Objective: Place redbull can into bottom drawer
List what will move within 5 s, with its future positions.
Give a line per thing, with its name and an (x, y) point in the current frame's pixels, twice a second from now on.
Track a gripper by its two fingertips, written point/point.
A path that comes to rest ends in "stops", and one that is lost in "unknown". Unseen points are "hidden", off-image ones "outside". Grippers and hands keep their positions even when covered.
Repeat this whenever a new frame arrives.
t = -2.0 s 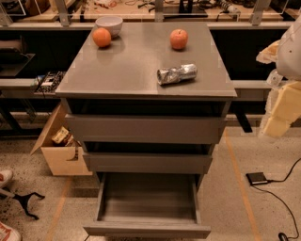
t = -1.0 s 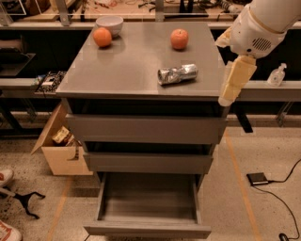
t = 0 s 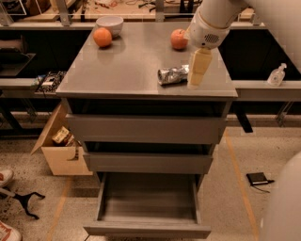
crumpled silver Red Bull can: (177, 74) (177, 74) (177, 74) (177, 74) (177, 74) (177, 74) (177, 74) (177, 75) (177, 76) (178, 75) (184, 73)
robot gripper: (192, 88)/(190, 75) (193, 88)/(191, 74) (193, 88)/(191, 73) (192, 88)/(188, 72) (189, 88)/(186, 72) (186, 90)/(183, 72) (183, 92)/(181, 73) (181, 92)/(179, 73) (178, 90)/(177, 73) (178, 86)/(177, 74) (184, 83)/(183, 73)

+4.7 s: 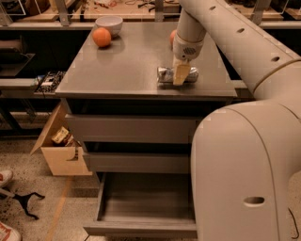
crumpled silver Red Bull can: (178, 75) (187, 72) (191, 76) (193, 84) (191, 99) (187, 118) (182, 140) (174, 158) (171, 164) (168, 171) (162, 183)
robot gripper: (177, 85)/(177, 75) (187, 82)/(186, 72) (191, 87)/(189, 76) (192, 96)/(190, 84) (190, 111)/(188, 99) (187, 130)/(185, 117) (182, 151)/(180, 138) (174, 168)/(172, 155) (171, 174)/(169, 161) (168, 181)/(166, 167) (162, 192)/(161, 178)

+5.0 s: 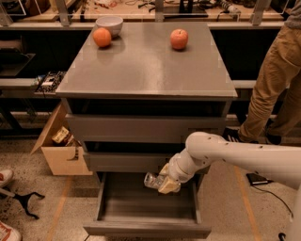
crumpled silver Red Bull can: (162, 183) (158, 194) (154, 205) (153, 205) (149, 203) (143, 204) (138, 205) (135, 205) (132, 205) (129, 204) (127, 202)
robot gripper: (162, 192)/(161, 178) (158, 202)/(157, 188) (154, 214)/(153, 200) (153, 213)/(152, 200) (148, 211)/(147, 198) (143, 211)/(142, 199) (137, 212)/(136, 200) (134, 212)/(133, 200) (132, 212)/(130, 200) (129, 211)/(128, 199) (126, 210)/(125, 198)

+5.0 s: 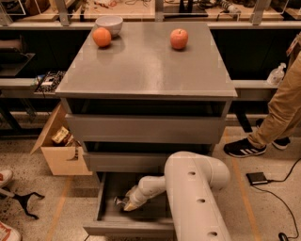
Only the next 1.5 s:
robot gripper: (126, 210)/(125, 198) (126, 211)/(125, 198) (126, 214)/(126, 196) (132, 217)/(134, 185)

